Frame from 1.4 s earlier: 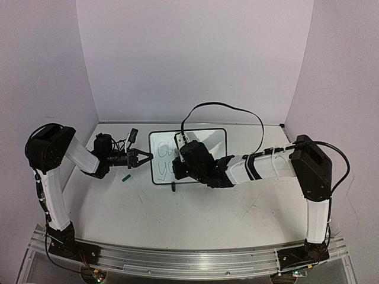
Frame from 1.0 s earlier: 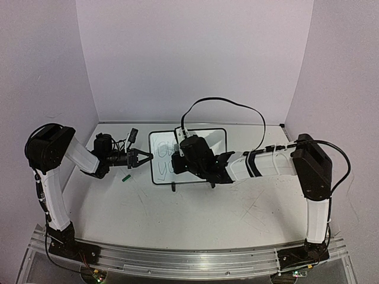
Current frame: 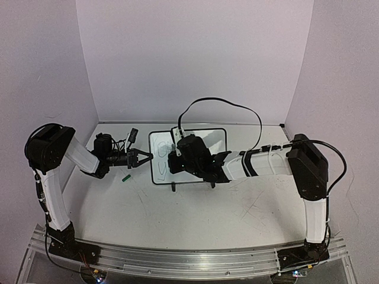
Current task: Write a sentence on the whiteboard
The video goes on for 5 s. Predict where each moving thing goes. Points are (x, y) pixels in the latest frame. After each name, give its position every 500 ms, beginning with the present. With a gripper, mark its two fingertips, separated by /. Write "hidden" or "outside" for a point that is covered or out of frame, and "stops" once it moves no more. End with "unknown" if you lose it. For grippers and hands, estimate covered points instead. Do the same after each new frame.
right gripper: (170, 162)/(173, 160) (173, 161)/(176, 160) (176, 161)/(179, 159) (177, 161)/(180, 159) (177, 161)/(180, 160) (176, 162)/(179, 160) (177, 165)/(180, 164) (178, 168)/(181, 167) (178, 169)/(181, 167) (179, 167)/(182, 166) (180, 164)/(183, 163)

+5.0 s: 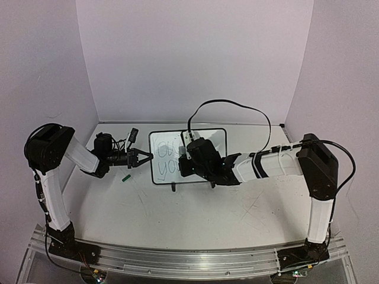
right gripper: (180, 164)/(183, 163) (180, 163)/(183, 161) (180, 161)/(183, 159) (180, 160)/(183, 159) (181, 161)/(184, 160) (182, 164)/(185, 163) (183, 168)/(186, 166) (193, 157)/(196, 156) (191, 159)/(194, 158) (189, 159)/(192, 157) (188, 160)/(191, 159)

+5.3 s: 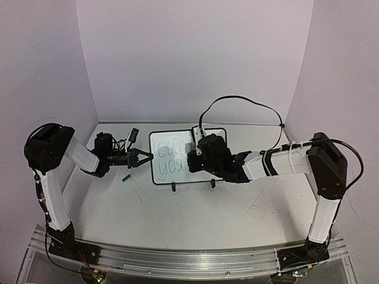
right gripper: (188, 161)/(191, 160) (189, 164)/(192, 163) (189, 166)/(192, 165) (189, 165)/(192, 164) (190, 163)/(193, 161) (191, 159)/(194, 158) (193, 162)/(196, 161) (195, 165)/(198, 164) (195, 165)/(198, 163) (199, 159)/(202, 158) (202, 153)/(205, 152)

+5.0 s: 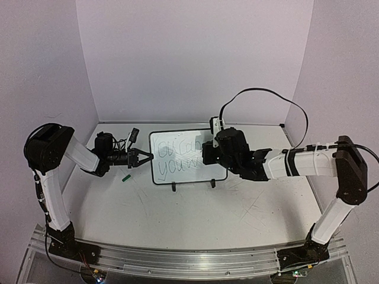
right gripper: (203, 153)/(205, 152) (202, 156)/(205, 155) (200, 155)/(203, 154) (200, 156)/(203, 155) (199, 158)/(202, 157) (199, 160)/(202, 159) (201, 159)/(204, 158) stops

